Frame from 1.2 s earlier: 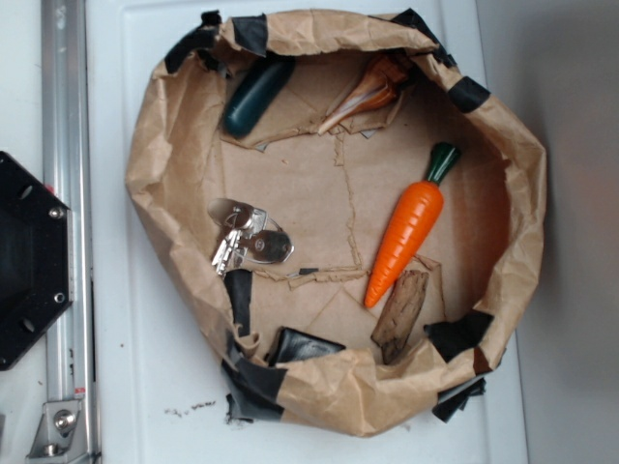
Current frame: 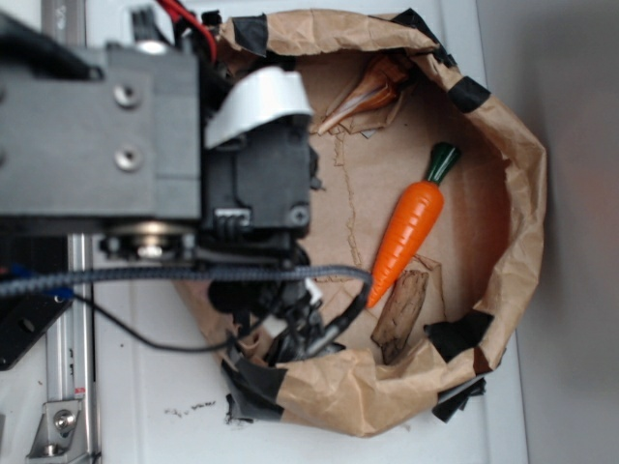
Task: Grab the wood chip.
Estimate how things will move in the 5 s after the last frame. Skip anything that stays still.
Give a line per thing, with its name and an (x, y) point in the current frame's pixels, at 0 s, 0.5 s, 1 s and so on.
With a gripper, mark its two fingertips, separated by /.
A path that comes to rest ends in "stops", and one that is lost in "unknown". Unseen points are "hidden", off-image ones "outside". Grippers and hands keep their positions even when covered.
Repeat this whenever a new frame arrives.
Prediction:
orange toy carrot: (410, 226) (410, 226) (410, 226) (410, 226) (410, 226) (410, 225) (410, 223) (416, 221) (435, 215) (414, 209) (394, 193)
black leather wallet: (304, 360) (304, 360) (304, 360) (304, 360) (304, 360) hidden hidden hidden hidden hidden (277, 316)
robot's right gripper: (216, 183)/(280, 268) (307, 195)/(374, 257) (334, 257)/(402, 305) (321, 285)/(389, 328) (329, 291)/(396, 335) (327, 308)/(393, 357) (333, 311)/(401, 360) (372, 299)/(441, 343) (397, 307)/(456, 346) (370, 313)/(403, 336) (352, 280)/(381, 305)

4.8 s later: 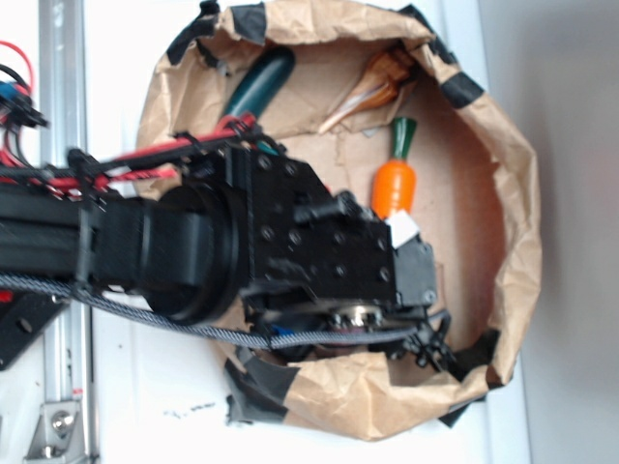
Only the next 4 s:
orange toy carrot: (393, 203) (401, 183) (429, 183) stops
black leather wallet: (282, 319) (272, 312) stops
robot's right gripper: (354, 295)/(384, 319) (366, 258)/(391, 288) (362, 250)/(370, 274) (358, 226)/(371, 263) (328, 229)/(346, 306) (335, 237)/(357, 313) (356, 226)/(381, 299) (370, 252)/(388, 298) (365, 255)/(379, 292)

